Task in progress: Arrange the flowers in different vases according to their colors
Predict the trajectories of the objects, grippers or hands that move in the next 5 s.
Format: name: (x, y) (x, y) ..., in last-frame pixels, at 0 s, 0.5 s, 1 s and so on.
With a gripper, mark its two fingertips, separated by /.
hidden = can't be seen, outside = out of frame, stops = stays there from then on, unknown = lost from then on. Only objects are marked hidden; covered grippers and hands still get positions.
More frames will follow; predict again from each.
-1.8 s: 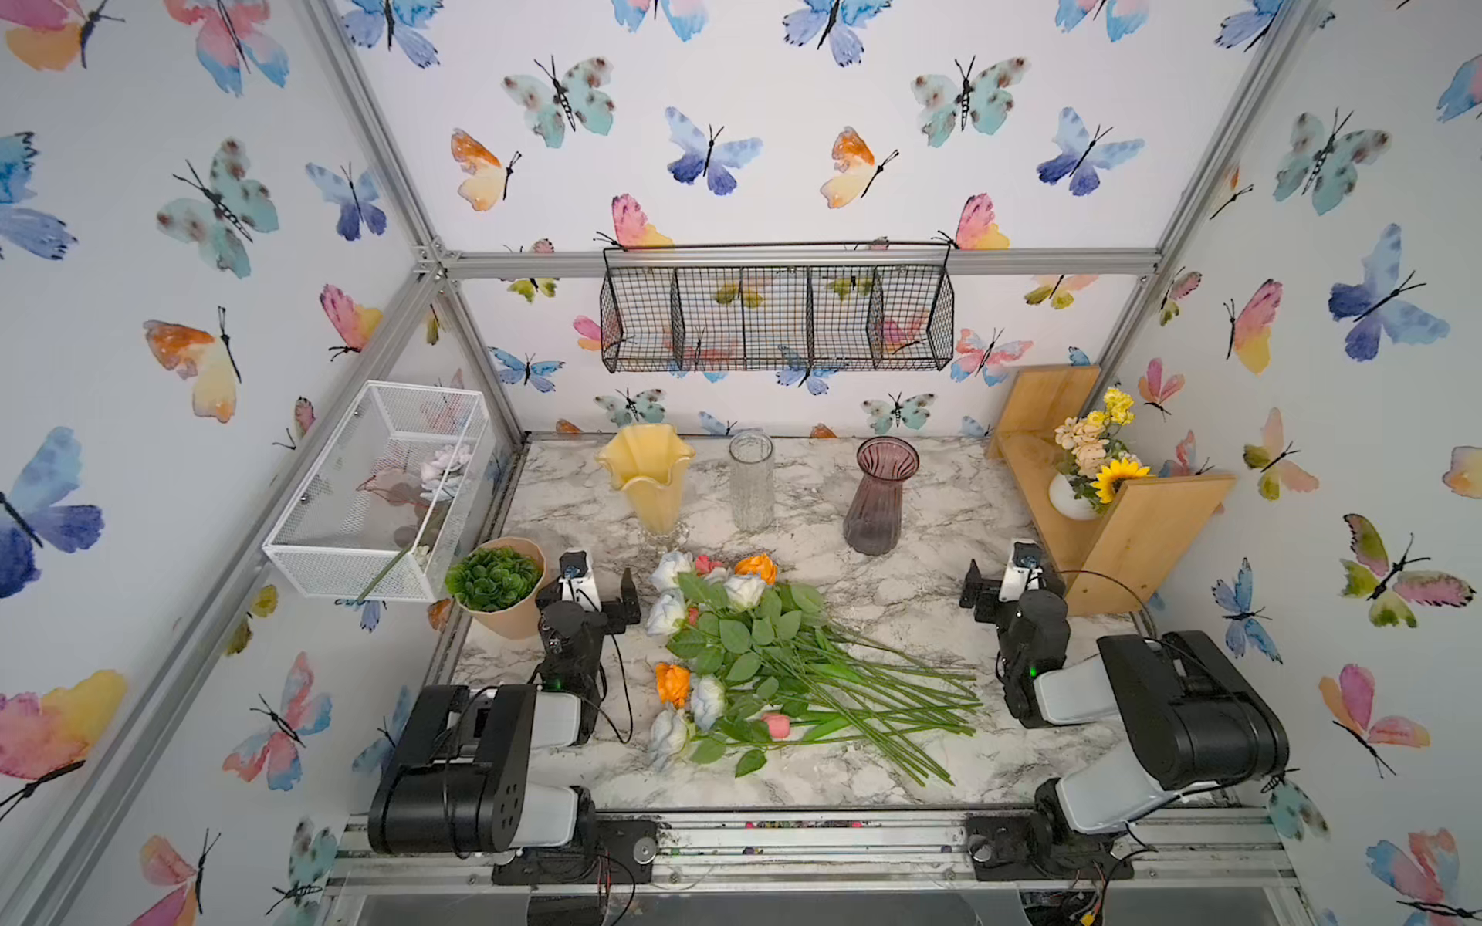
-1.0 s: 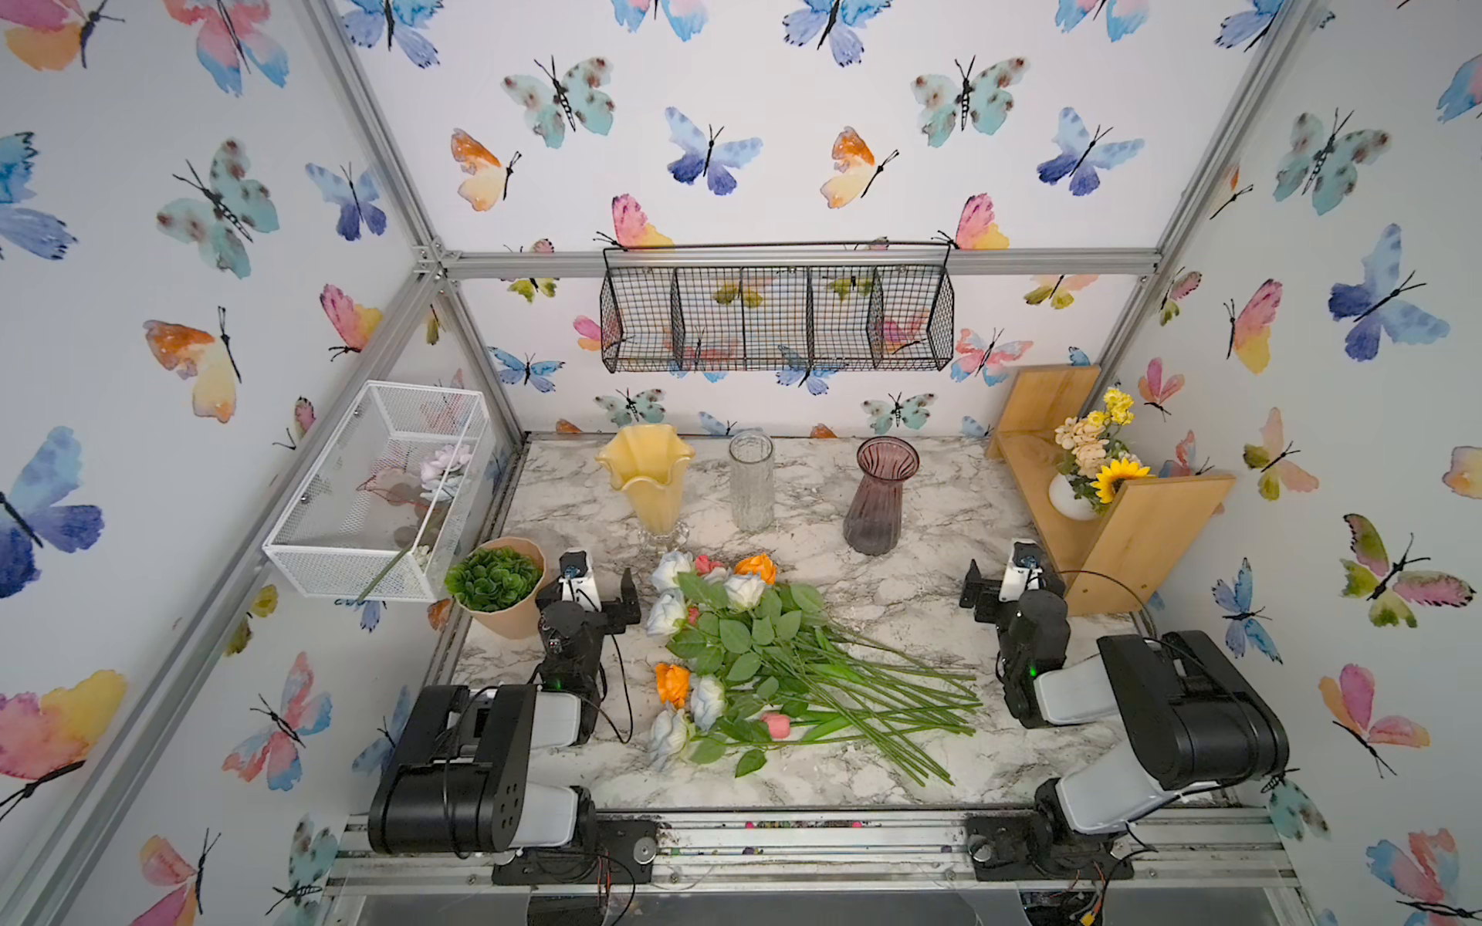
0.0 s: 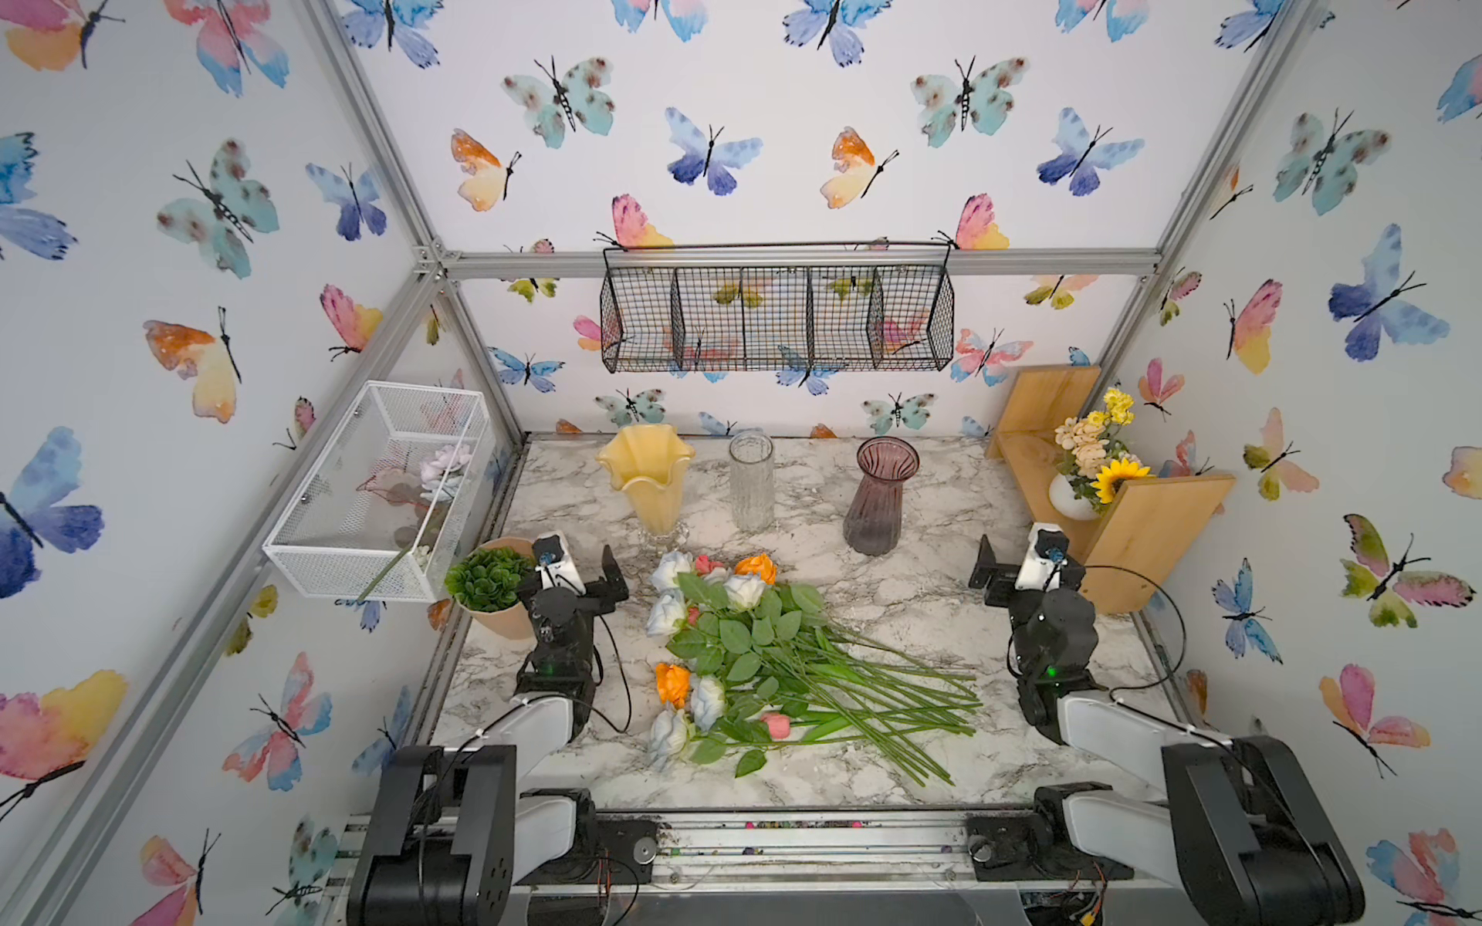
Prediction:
cream white rose: (794, 634) (794, 634) (794, 634) (794, 634) (794, 634) (794, 634) (794, 625) (794, 625) (794, 625) (794, 623) (794, 586)
robot's left gripper: (545, 560)/(604, 546) (545, 531)/(601, 504) (572, 550)/(628, 531) (591, 571)/(646, 556) (604, 574)/(659, 563) stops
robot's right gripper: (985, 535)/(1049, 541) (952, 511)/(995, 523) (860, 612)/(880, 607) (810, 668)/(825, 656) (817, 679)/(833, 665) (818, 692)/(834, 678) (823, 660)/(828, 655) (823, 652)/(831, 641) (821, 667)/(831, 656) stops

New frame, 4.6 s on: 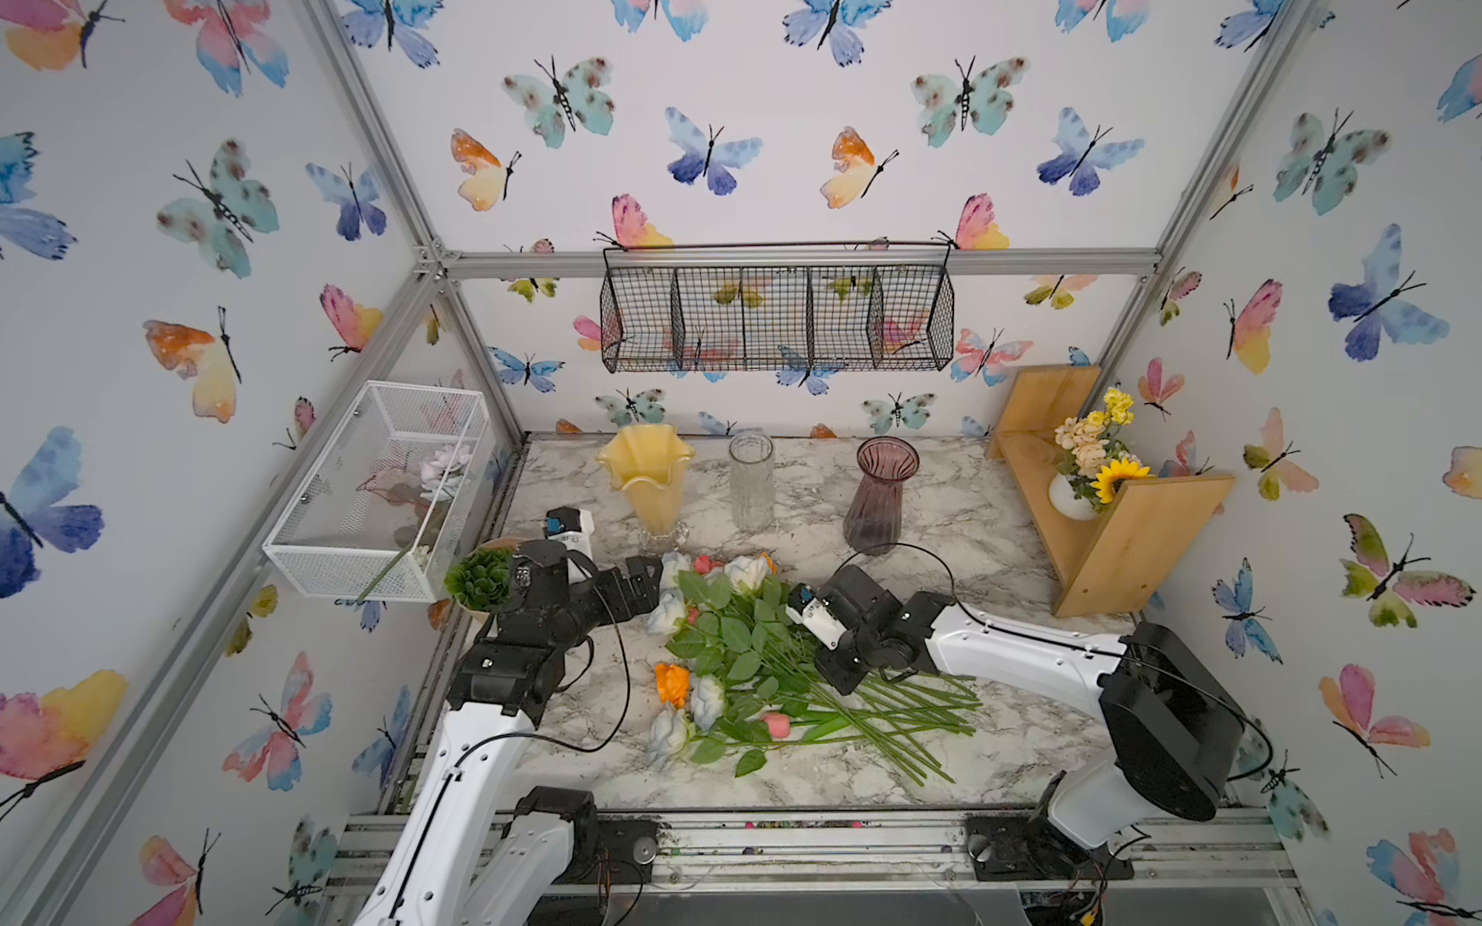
cream white rose: (794, 623) (794, 577) (794, 532) (867, 425) (968, 319) (986, 296) (954, 359) (951, 395) (948, 418) stops
robot's right gripper: (818, 669)/(824, 662) (822, 659)/(824, 656) (820, 597)/(823, 594) (876, 449)/(879, 447) (933, 366)/(937, 366) (951, 335)/(954, 335) (928, 387)/(931, 387) (907, 408)/(936, 410) (909, 409)/(954, 413) (895, 453)/(938, 456) (873, 538)/(910, 535)

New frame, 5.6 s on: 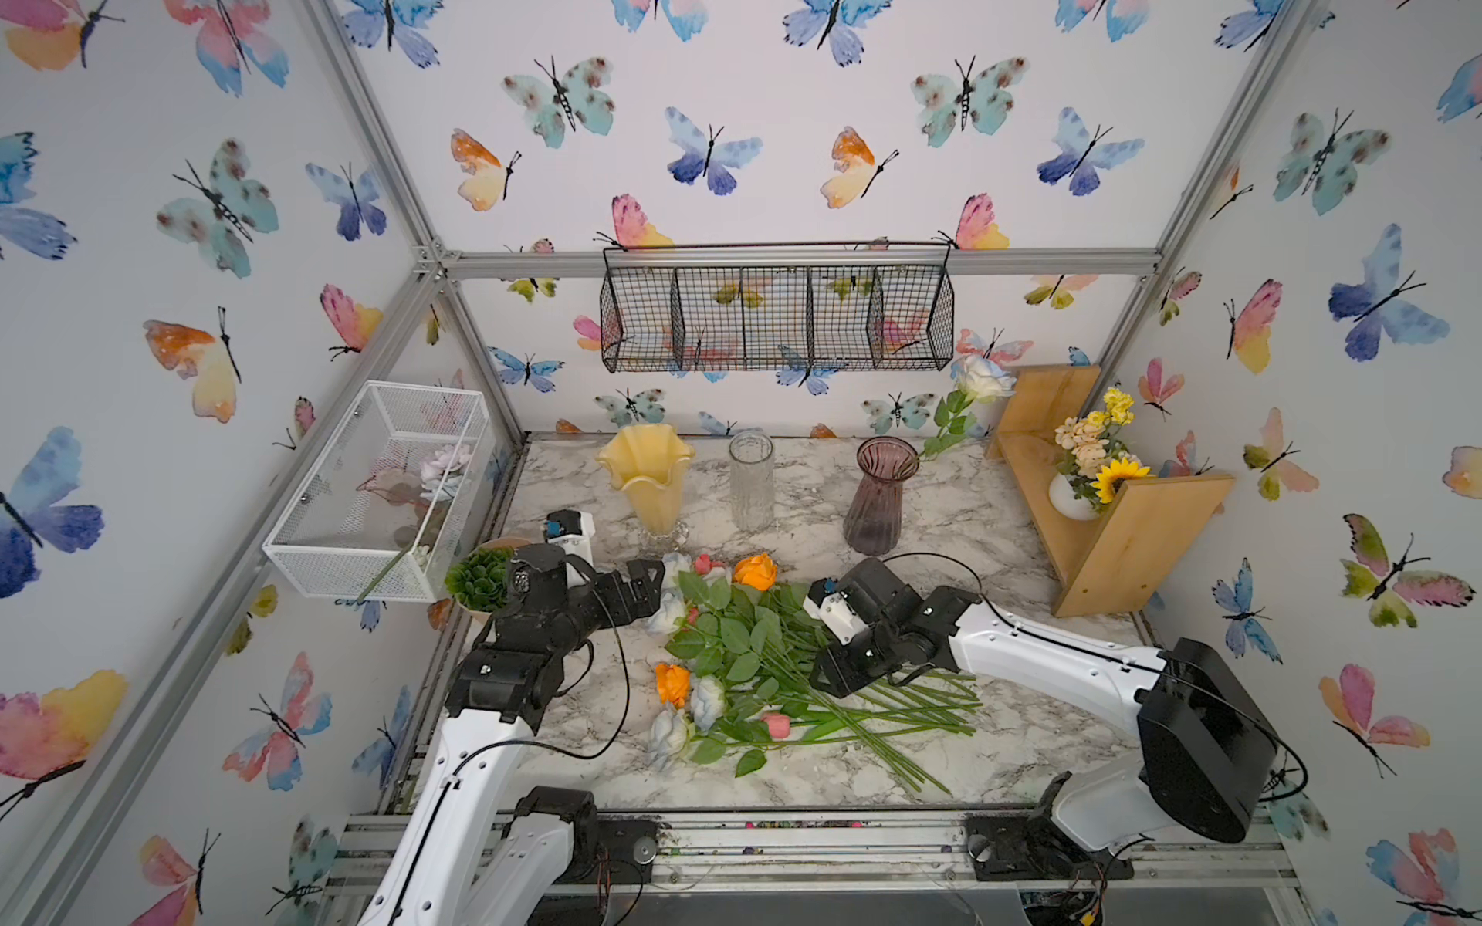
bluish white rose: (746, 623) (746, 623) (746, 623) (750, 621) (755, 619) (786, 550) (834, 435) (904, 317) (933, 304) (920, 358) (917, 403)
robot's right gripper: (813, 684)/(832, 674) (815, 695)/(824, 690) (814, 681)/(821, 676) (807, 690)/(816, 683) (807, 681)/(809, 680) (809, 645)/(810, 643) (821, 554)/(823, 552) (885, 361)/(888, 360) (894, 370)/(897, 370) (880, 401)/(914, 398) (896, 398)/(939, 393)

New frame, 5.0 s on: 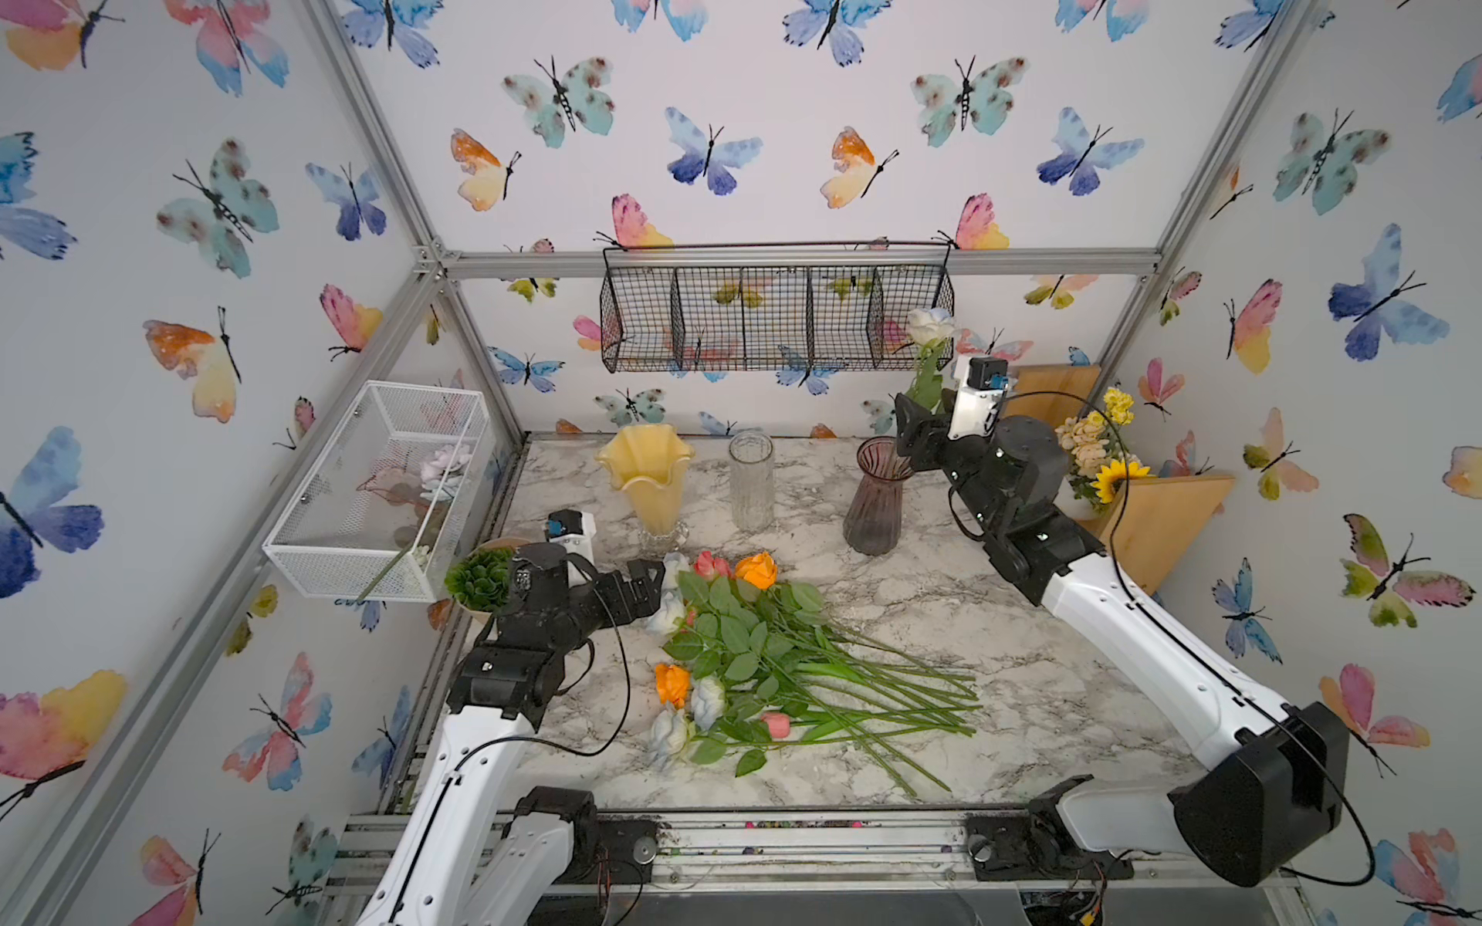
long-stemmed bluish white rose: (755, 653) (755, 653) (755, 653) (755, 653) (758, 639) (758, 616) (754, 580) (770, 510) (838, 376) (925, 248) (952, 254)
robot's right gripper: (896, 398)/(939, 393) (806, 577)/(834, 561) (815, 680)/(835, 667) (813, 702)/(823, 695) (816, 706)/(823, 701) (813, 676)/(816, 673) (818, 642)/(820, 640) (840, 577)/(842, 575) (867, 492)/(870, 491) (908, 372)/(911, 372) (905, 380)/(908, 380)

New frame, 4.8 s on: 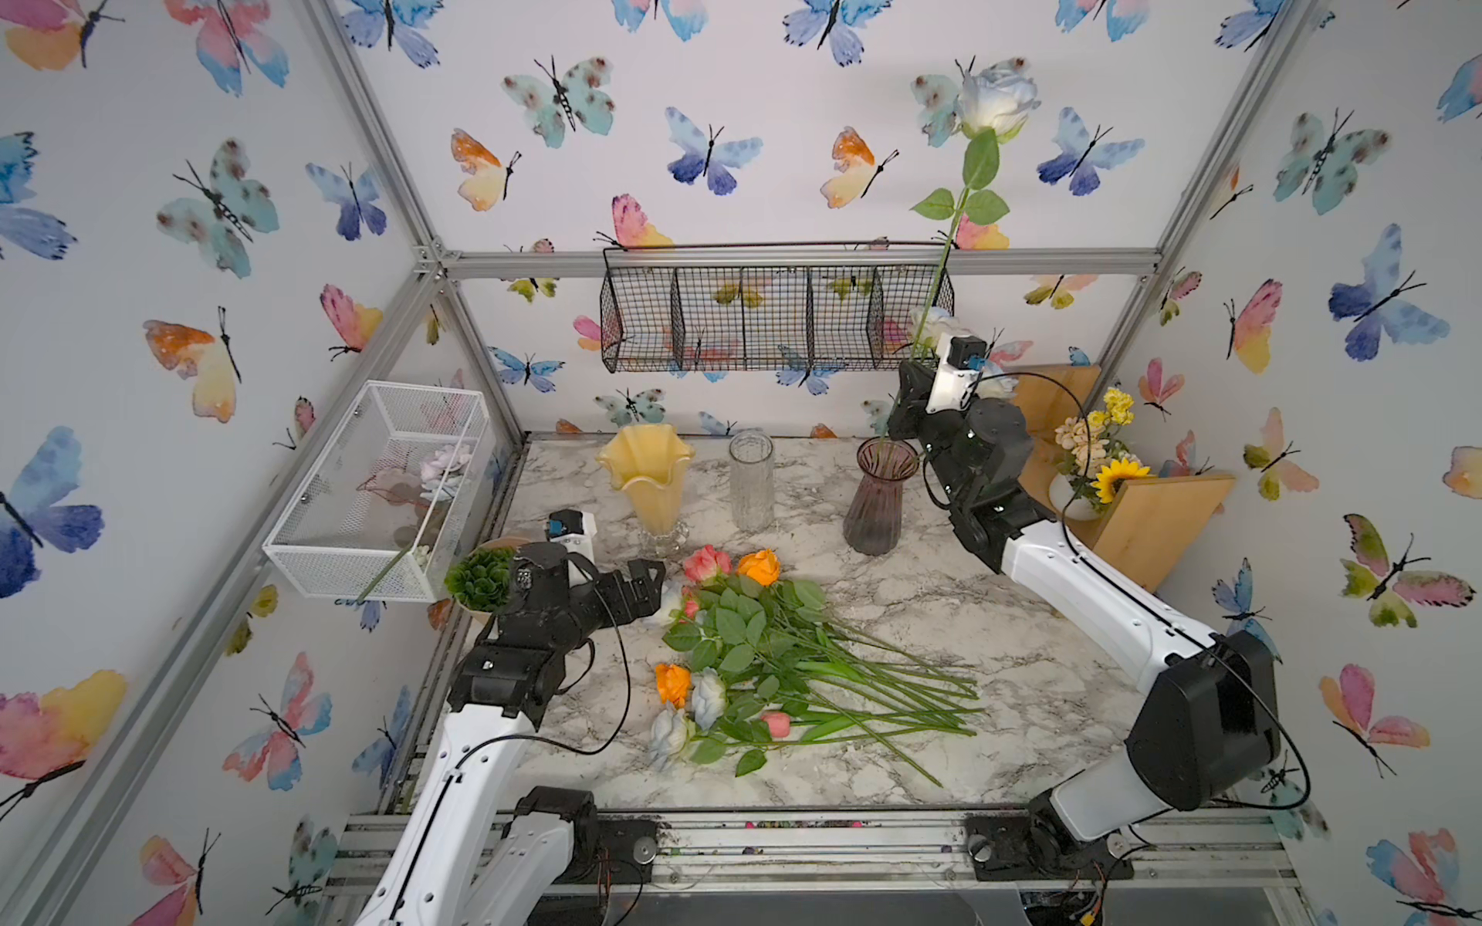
long-stemmed bluish white rose: (961, 220) (938, 306) (917, 373) stops
robot's right gripper: (905, 364)/(908, 364) (903, 395)/(906, 395) (901, 399)/(934, 399) (911, 399)/(948, 398) (818, 544)/(842, 531) (807, 669)/(824, 655) (815, 695)/(828, 685) (818, 692)/(828, 684) (824, 683)/(835, 674) (823, 686)/(834, 675) (835, 636)/(847, 627)

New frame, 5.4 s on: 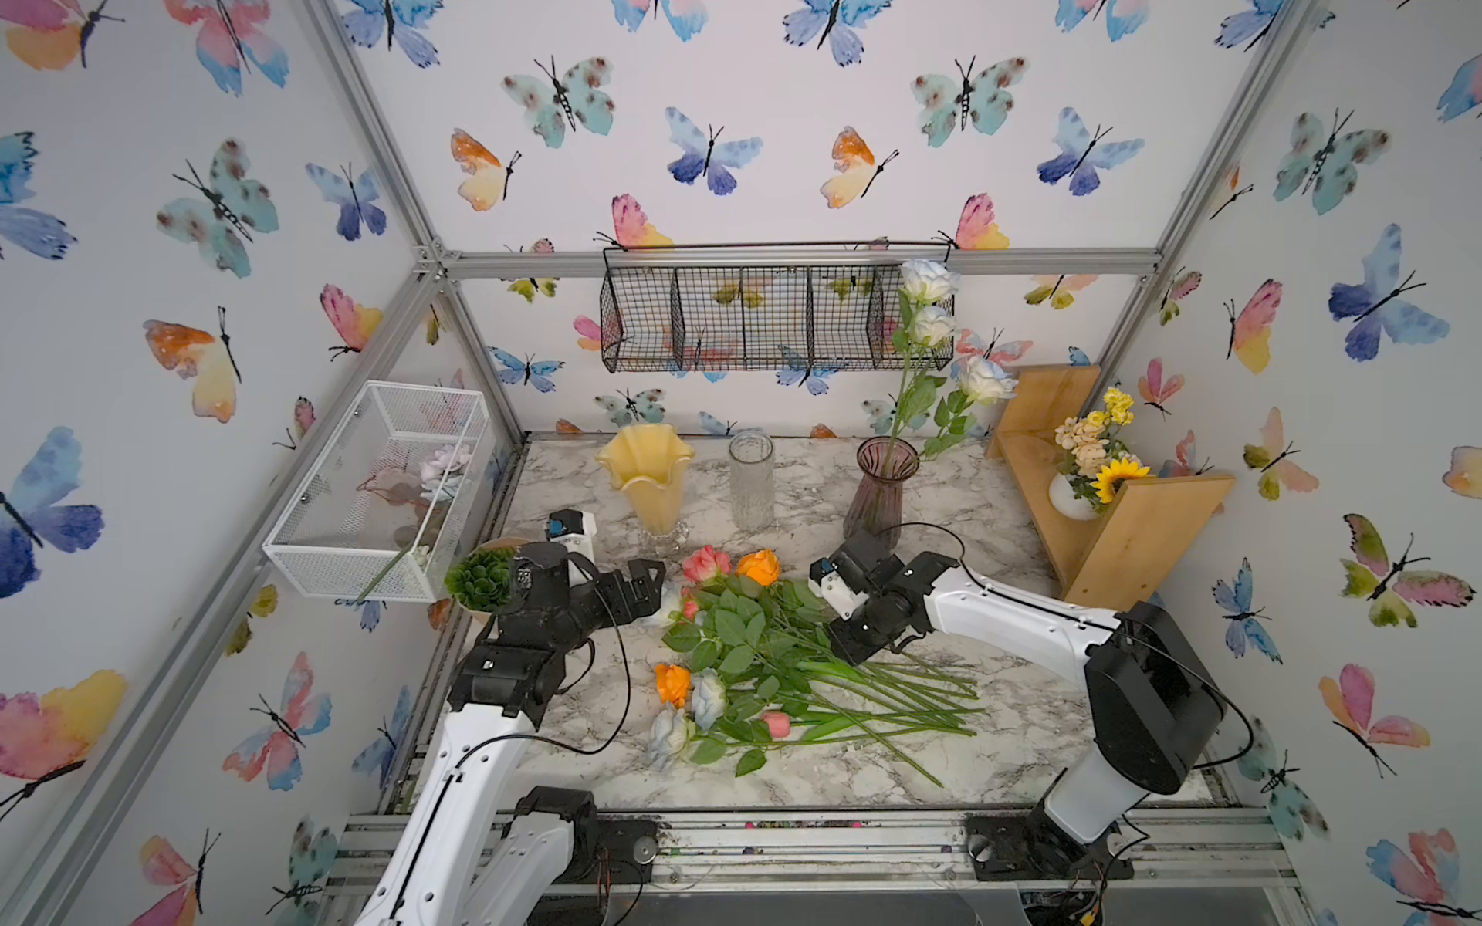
large pink rose: (785, 618) (785, 618) (794, 611) (800, 587) (781, 503) (769, 349) (773, 230) (771, 255) (767, 314) (772, 357) (780, 370)
robot's right gripper: (835, 653)/(848, 644) (833, 655)/(844, 647) (834, 652)/(836, 649) (836, 631)/(838, 629) (832, 590)/(833, 589) (800, 436)/(802, 434) (765, 331)/(768, 330) (757, 340)/(760, 340) (754, 394)/(757, 393) (746, 416)/(774, 409) (765, 411)/(798, 404)

